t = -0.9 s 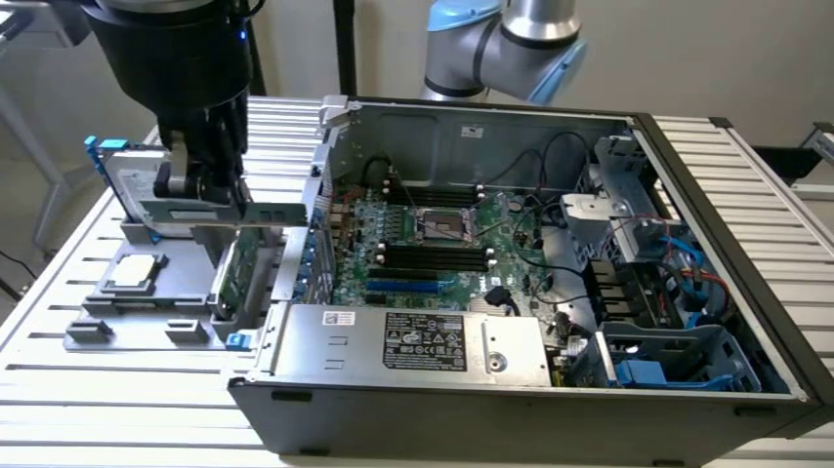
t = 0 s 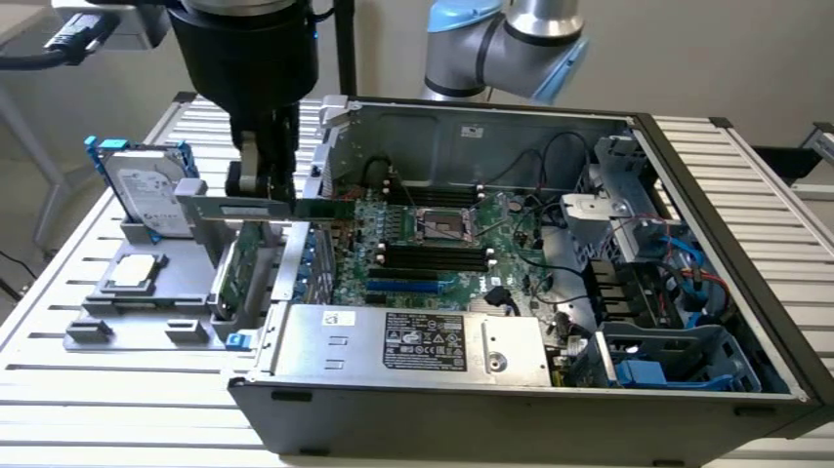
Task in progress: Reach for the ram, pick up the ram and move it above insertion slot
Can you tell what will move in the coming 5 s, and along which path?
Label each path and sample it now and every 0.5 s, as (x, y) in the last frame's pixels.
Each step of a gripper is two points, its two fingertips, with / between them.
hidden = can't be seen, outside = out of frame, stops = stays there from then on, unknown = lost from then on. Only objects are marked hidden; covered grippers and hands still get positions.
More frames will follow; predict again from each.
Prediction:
green RAM module: (271, 208) (302, 205) (330, 203) (357, 204) (381, 203) (398, 196) (410, 187) (419, 177) (426, 168) (431, 161) (435, 160)
gripper: (286, 209)/(285, 212) (314, 205)/(314, 209) (341, 203)/(340, 206) (367, 203)/(367, 206) (393, 204)/(393, 207) (412, 199)/(412, 202) (422, 189)/(422, 192) (431, 180)/(431, 182) (436, 170)/(437, 173) (440, 163)/(440, 165) (444, 160)/(444, 162)

